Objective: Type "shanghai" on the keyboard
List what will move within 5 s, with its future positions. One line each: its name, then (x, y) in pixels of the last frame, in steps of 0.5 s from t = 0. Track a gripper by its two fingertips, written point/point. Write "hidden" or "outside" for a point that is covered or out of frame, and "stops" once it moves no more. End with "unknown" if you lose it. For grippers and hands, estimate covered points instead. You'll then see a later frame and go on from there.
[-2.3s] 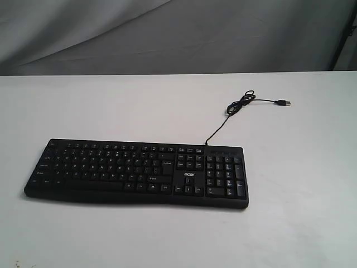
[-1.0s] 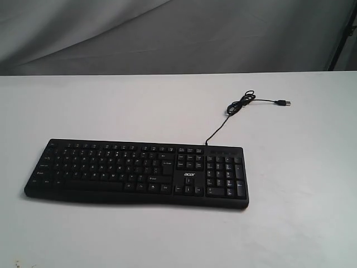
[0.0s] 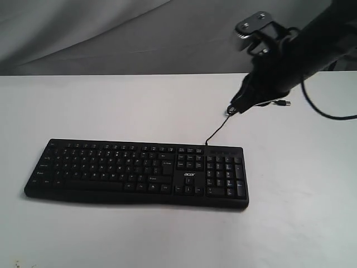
robot's right gripper: (233, 103)/(233, 103) (108, 135)/(108, 135) (55, 157)/(55, 157) (54, 158)/(54, 158) (55, 161)/(55, 161) (57, 156)/(57, 156) (61, 162)/(61, 162) (60, 161)/(60, 161) (60, 163)/(60, 163) (67, 153)/(67, 153) (92, 157)/(92, 157)

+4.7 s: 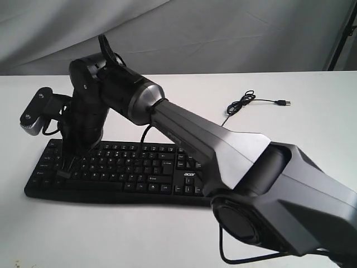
robot's right gripper: (73, 154)/(73, 154) (97, 158)/(97, 158) (93, 160)/(93, 160) (96, 162)/(96, 162) (96, 163)/(96, 163) (97, 166)/(97, 166) (82, 152)/(82, 152) (45, 151)/(45, 151) (47, 156)/(47, 156) (49, 160)/(49, 160) (50, 162)/(50, 162)

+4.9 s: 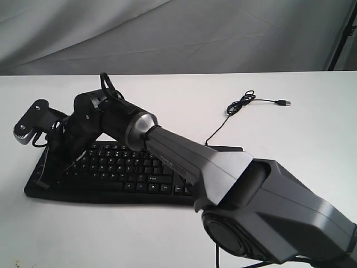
robot's right gripper: (50, 162)/(50, 162) (56, 153)/(56, 153) (80, 157)/(80, 157) (97, 171)/(97, 171) (96, 170)/(96, 170) (98, 171)/(98, 171) (100, 173)/(100, 173) (94, 165)/(94, 165) (87, 159)/(87, 159) (88, 163)/(88, 163) (88, 164)/(88, 164)

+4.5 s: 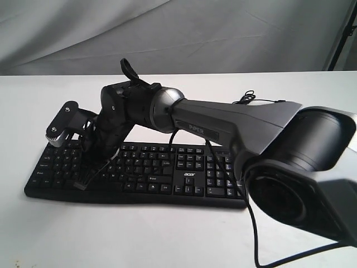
robot's right gripper: (88, 163)/(88, 163) (88, 164)/(88, 164) (90, 158)/(90, 158) (95, 160)/(95, 160) (96, 162)/(96, 162) (97, 164)/(97, 164) (94, 159)/(94, 159) (49, 145)/(49, 145) (47, 157)/(47, 157) (49, 161)/(49, 161) (50, 162)/(50, 162)

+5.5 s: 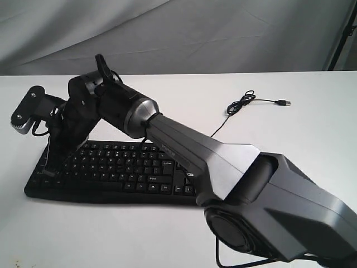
robot's right gripper: (55, 148)/(55, 148) (83, 153)/(83, 153) (113, 158)/(113, 158) (111, 155)/(111, 155) (117, 153)/(117, 153) (118, 155)/(118, 155) (117, 155)/(117, 155) (115, 156)/(115, 156) (116, 159)/(116, 159) (114, 142)/(114, 142) (128, 121)/(128, 121)

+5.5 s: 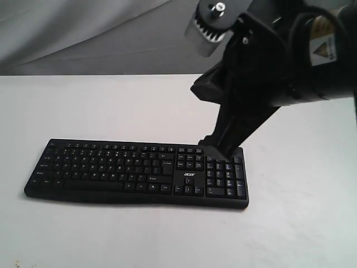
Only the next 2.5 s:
robot's right gripper: (198, 87)/(198, 87) outside outside outside outside outside

